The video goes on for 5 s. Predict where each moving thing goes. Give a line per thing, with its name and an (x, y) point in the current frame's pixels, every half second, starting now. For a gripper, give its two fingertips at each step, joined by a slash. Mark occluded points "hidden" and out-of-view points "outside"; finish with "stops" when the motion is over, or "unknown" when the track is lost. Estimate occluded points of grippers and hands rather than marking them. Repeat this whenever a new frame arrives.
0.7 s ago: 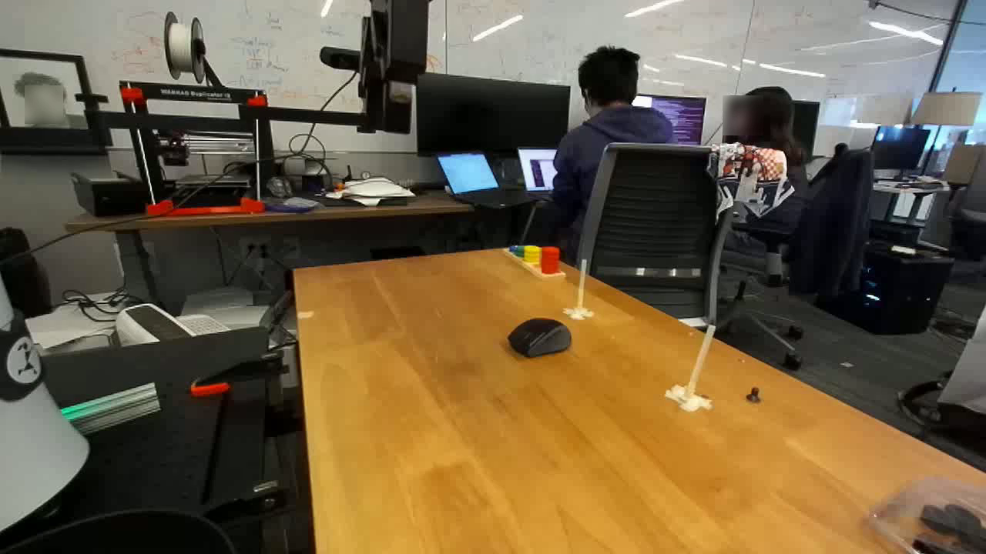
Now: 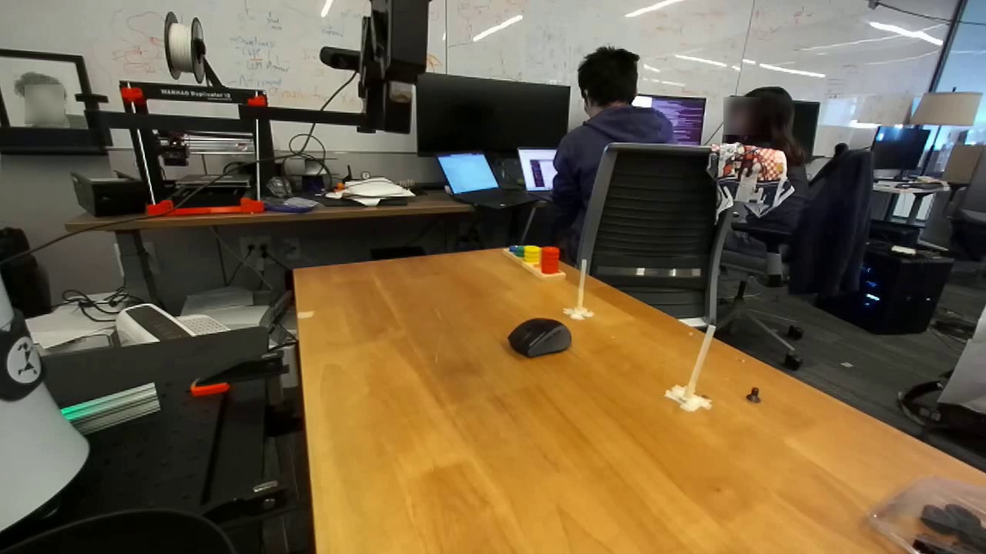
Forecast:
gripper: (397, 133)/(377, 132) (435, 127)/(411, 128) (504, 173)/(470, 167) (536, 231)/(513, 223) (534, 276)/(533, 275) (528, 314)/(527, 314) (524, 333)/(523, 333) (529, 346)/(528, 346) (533, 345)/(532, 344) (540, 333)/(538, 332) (557, 279)/(555, 279)

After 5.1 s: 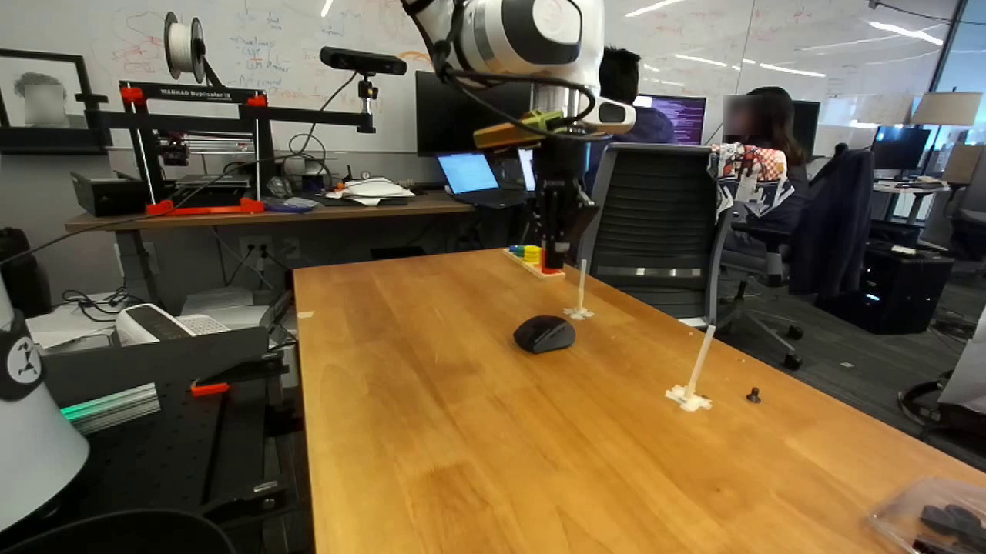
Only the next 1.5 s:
gripper: (557, 270)/(554, 270) (500, 198)/(495, 197) (469, 151)/(465, 151) (472, 130)/(442, 131)

